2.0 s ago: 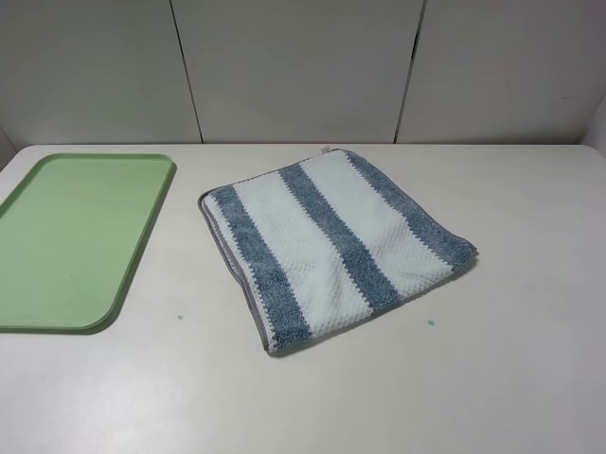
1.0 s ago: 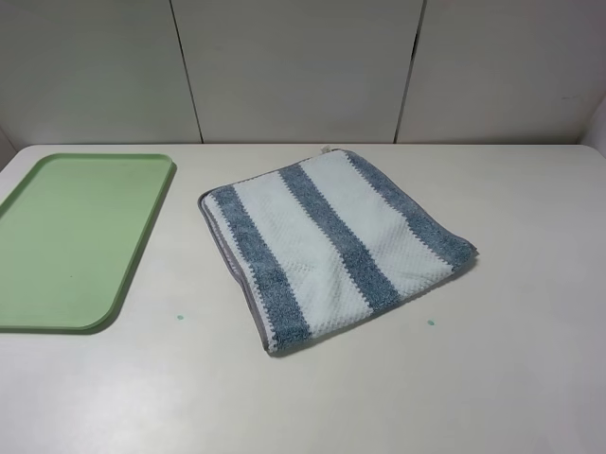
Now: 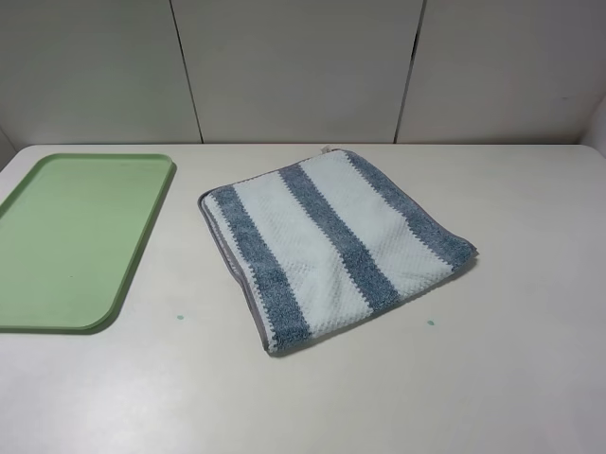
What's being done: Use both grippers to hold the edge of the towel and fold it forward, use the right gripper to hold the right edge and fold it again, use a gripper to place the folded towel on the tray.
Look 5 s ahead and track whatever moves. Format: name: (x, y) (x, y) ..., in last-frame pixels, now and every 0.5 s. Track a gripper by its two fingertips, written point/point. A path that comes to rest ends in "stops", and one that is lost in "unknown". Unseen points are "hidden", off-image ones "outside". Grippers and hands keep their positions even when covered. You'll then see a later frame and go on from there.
left gripper: outside outside outside (193, 295)/(169, 212) (210, 298)/(191, 221) (237, 303)/(226, 235) (254, 323)/(252, 263) (275, 354)/(276, 297) (296, 378)/(298, 321) (293, 382)/(296, 327) (290, 370)/(292, 332)
right gripper: outside outside outside outside outside (526, 237)/(520, 154) (524, 239)/(519, 159) (522, 233)/(523, 156) (513, 228)/(518, 152) stops

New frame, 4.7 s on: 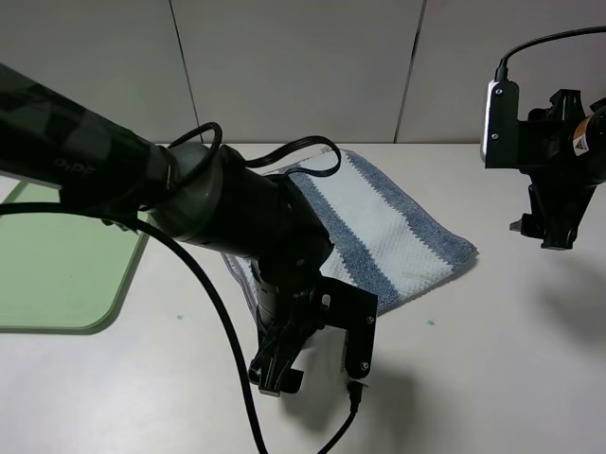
left gripper: (293, 384)/(295, 329) (289, 362)/(291, 333) (286, 345)/(287, 337) stops
right gripper: (510, 226)/(516, 150) (509, 227)/(512, 151) (505, 233)/(505, 159) (496, 256)/(486, 185) (495, 281)/(468, 217) (478, 284)/(448, 223) (465, 286)/(435, 227) (457, 278)/(436, 238) (447, 267)/(441, 257) stops

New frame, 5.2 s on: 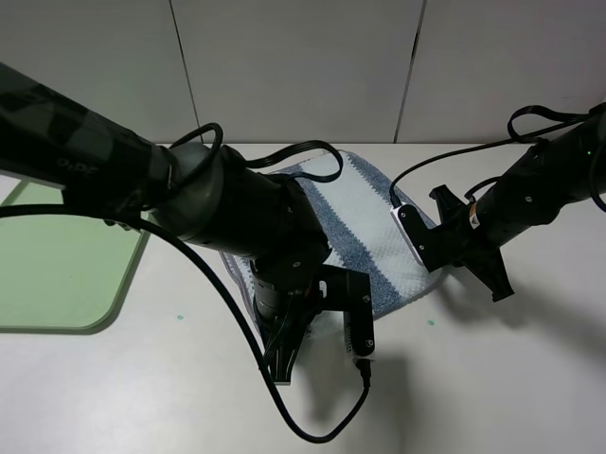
blue and white striped towel: (330, 243) (331, 244) (332, 244) (338, 241) (345, 243) (354, 250) (365, 257) (369, 259) (371, 260) (368, 257) (365, 255)
left gripper: (286, 343)/(287, 338) (284, 333)/(285, 328) (284, 317)/(284, 311) (279, 291)/(279, 286) (278, 281)/(278, 275) (281, 289)/(281, 283) (285, 299)/(285, 293) (282, 295)/(282, 289) (279, 291)/(279, 286) (276, 285)/(276, 279) (270, 277)/(270, 271)
right gripper: (444, 266)/(441, 261) (453, 260)/(450, 256) (463, 253)/(460, 248) (475, 240)/(472, 235) (489, 232)/(486, 227) (507, 232)/(504, 227) (526, 243)/(523, 237) (533, 248)/(531, 242) (534, 248)/(531, 242) (526, 227)/(524, 220) (511, 215)/(509, 208)

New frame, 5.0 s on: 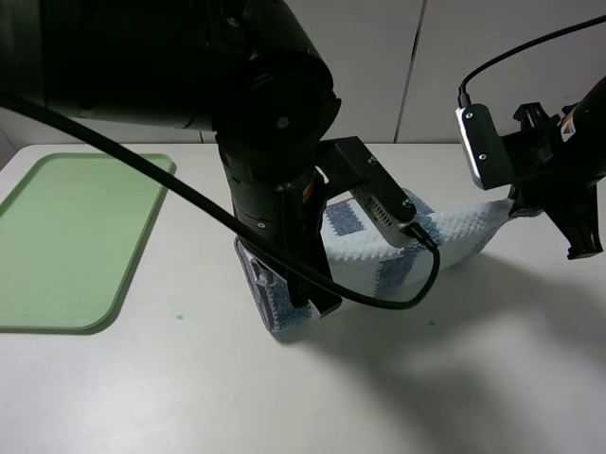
blue and white striped towel: (365, 255) (360, 254) (355, 253) (352, 251) (348, 250) (336, 239) (325, 236) (324, 234) (322, 235) (320, 237) (317, 239)
left gripper: (270, 276)/(270, 270) (261, 265)/(261, 260) (250, 252)/(250, 246) (246, 251)/(246, 245) (242, 250)/(242, 244) (227, 234)/(227, 229) (213, 219)/(213, 214) (212, 219)/(212, 214) stops
right gripper: (509, 215)/(508, 208) (496, 218)/(494, 212) (487, 212)/(485, 205) (476, 205)/(474, 199) (465, 199)/(463, 192) (438, 177)/(437, 171) (422, 180)/(421, 174) (418, 175)/(417, 169) (411, 173)/(411, 158) (402, 175)/(406, 137) (393, 177)/(400, 115)

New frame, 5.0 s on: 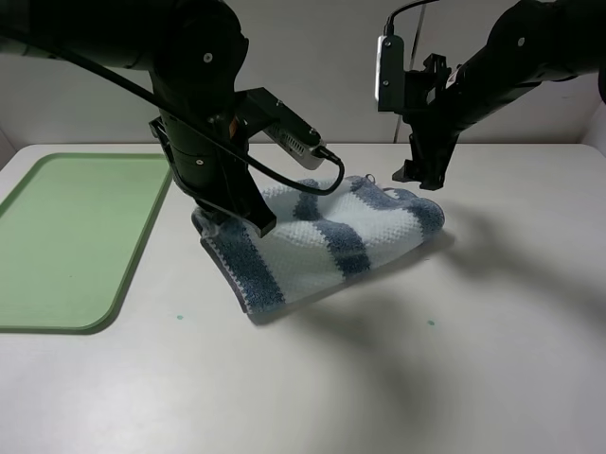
blue and white striped towel: (317, 239) (316, 252) stops
left gripper: (210, 219)/(208, 212) (232, 234)/(174, 176) (234, 232)/(176, 175) (236, 231)/(177, 174) (238, 230)/(178, 173) (240, 227)/(178, 172) (197, 165)/(102, 99) outside outside outside outside

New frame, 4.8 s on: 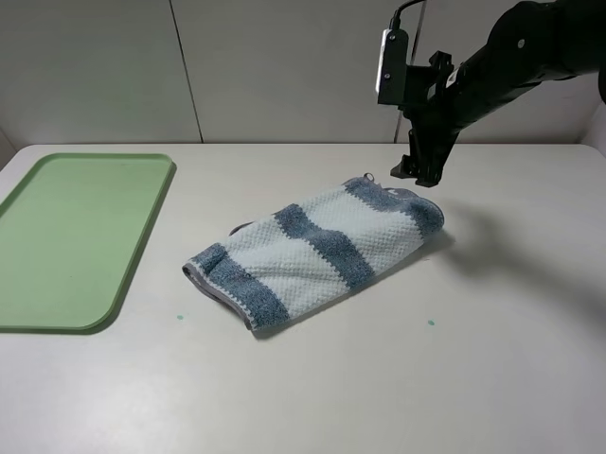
blue and white striped towel: (316, 252) (316, 252) (316, 252) (316, 252) (316, 252) (316, 252) (318, 251) (320, 250) (328, 247) (368, 237) (413, 227)
right gripper: (390, 173)/(401, 112) (386, 171)/(406, 127) (381, 170)/(411, 143) (379, 173)/(417, 161) (383, 196)/(424, 182) (383, 214)/(421, 200) (388, 222)/(424, 207) (391, 222)/(413, 212) (400, 219)/(407, 215) (437, 215)/(443, 212) (481, 203)/(487, 201)

